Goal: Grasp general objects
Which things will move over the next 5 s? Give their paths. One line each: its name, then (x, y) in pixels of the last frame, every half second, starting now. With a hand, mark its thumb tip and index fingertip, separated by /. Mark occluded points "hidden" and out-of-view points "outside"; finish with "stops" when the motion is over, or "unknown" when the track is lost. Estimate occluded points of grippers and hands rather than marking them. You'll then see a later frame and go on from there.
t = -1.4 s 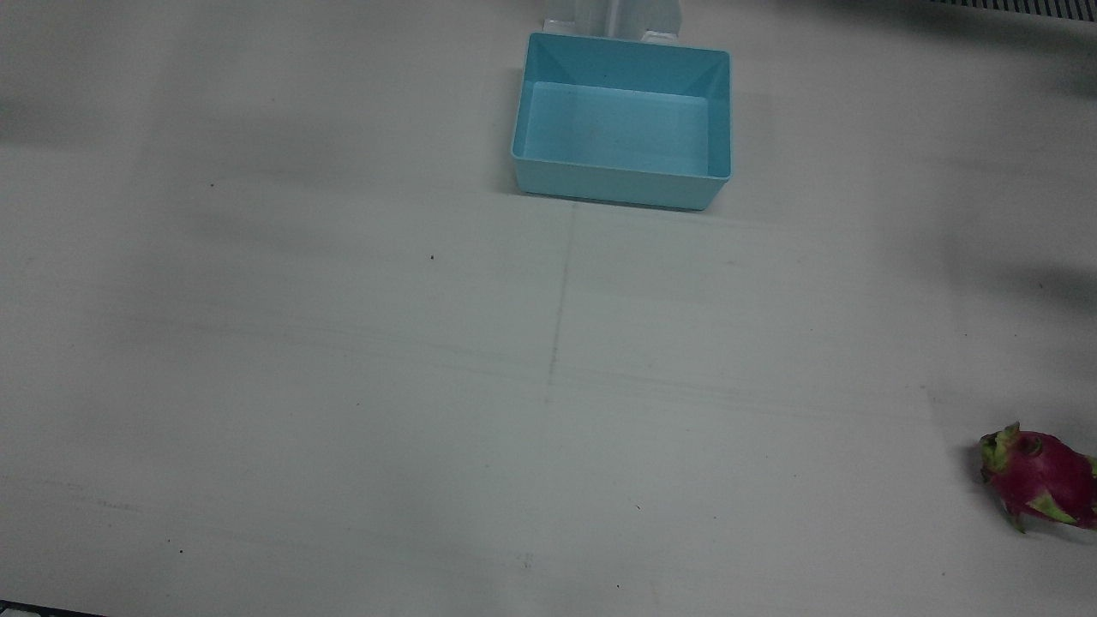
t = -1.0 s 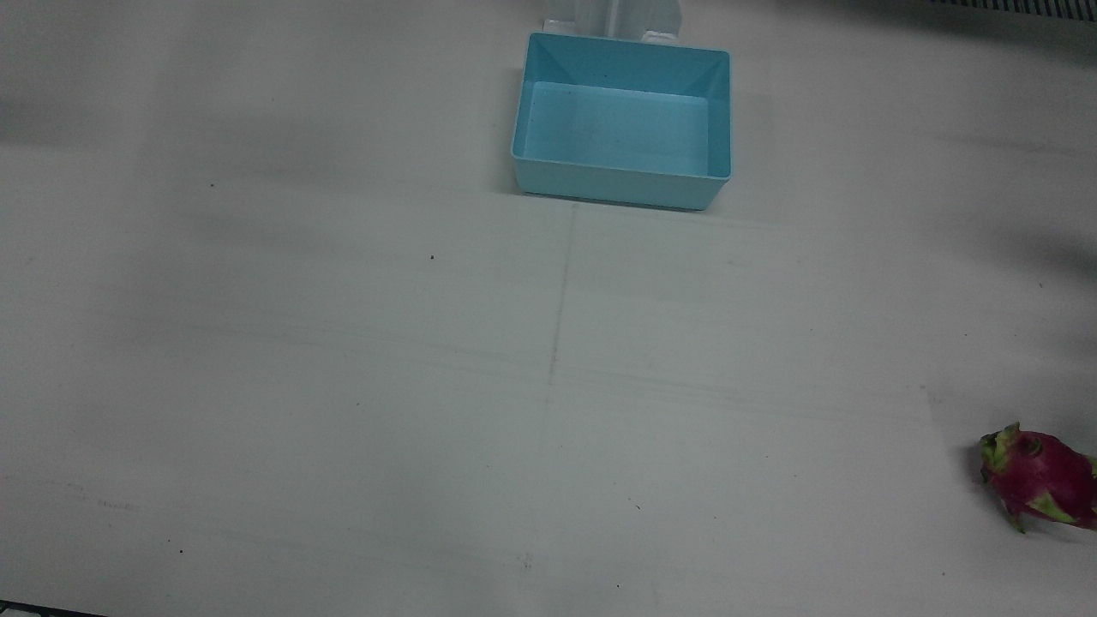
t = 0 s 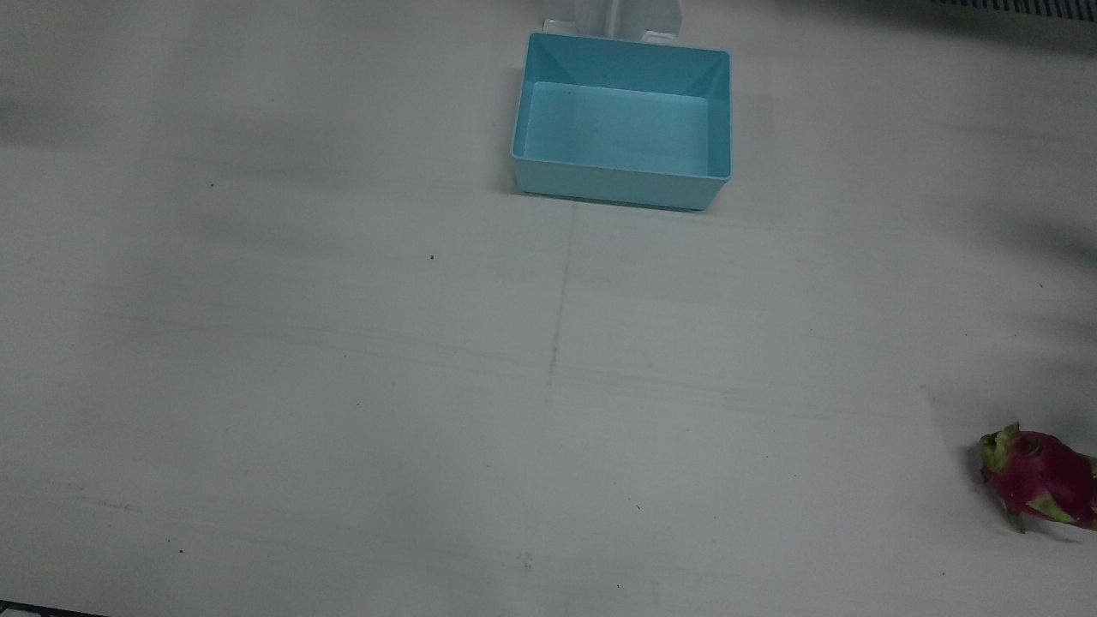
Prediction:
pink dragon fruit: (1042, 478) (1042, 478) (1042, 478) (1042, 478) (1042, 478) (1042, 478) (1043, 478) (1044, 477) (1046, 477) (1049, 476) (1060, 459)
white five-fingered robot hand: outside outside (1044, 363)/(1006, 500) (1036, 373)/(1006, 517) (1024, 389)/(1006, 545) (1015, 399)/(1011, 559) (1014, 406)/(1015, 562) (1031, 410)/(1009, 549) (1048, 414)/(1003, 536) (1050, 411)/(1004, 521) (1046, 386)/(1024, 494)

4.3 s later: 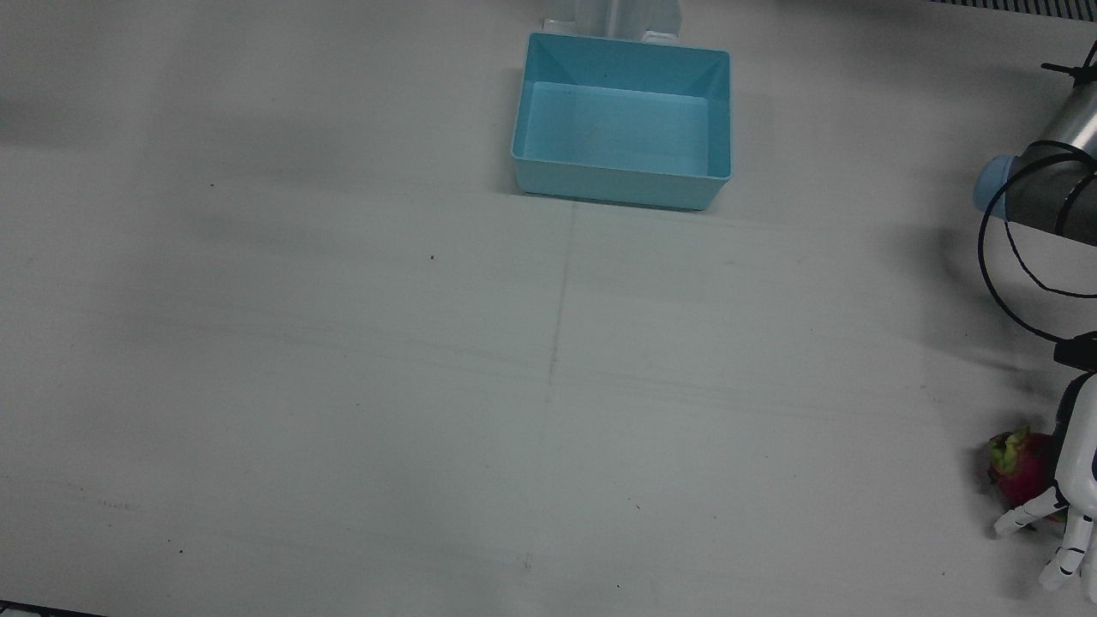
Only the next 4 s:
pink dragon fruit: (1047, 476) (1052, 473) (1076, 433) (1090, 385) (1036, 279) (903, 177) (794, 103) (720, 60) (647, 17)
white five-fingered robot hand: (1059, 416)/(999, 528) (1035, 401)/(1013, 508) (1066, 358)/(1045, 470) (1087, 311)/(1061, 421) (1030, 231)/(963, 290) (896, 138)/(830, 168) (786, 74)/(721, 87) (710, 43)/(642, 51) (634, 12)/(563, 15)

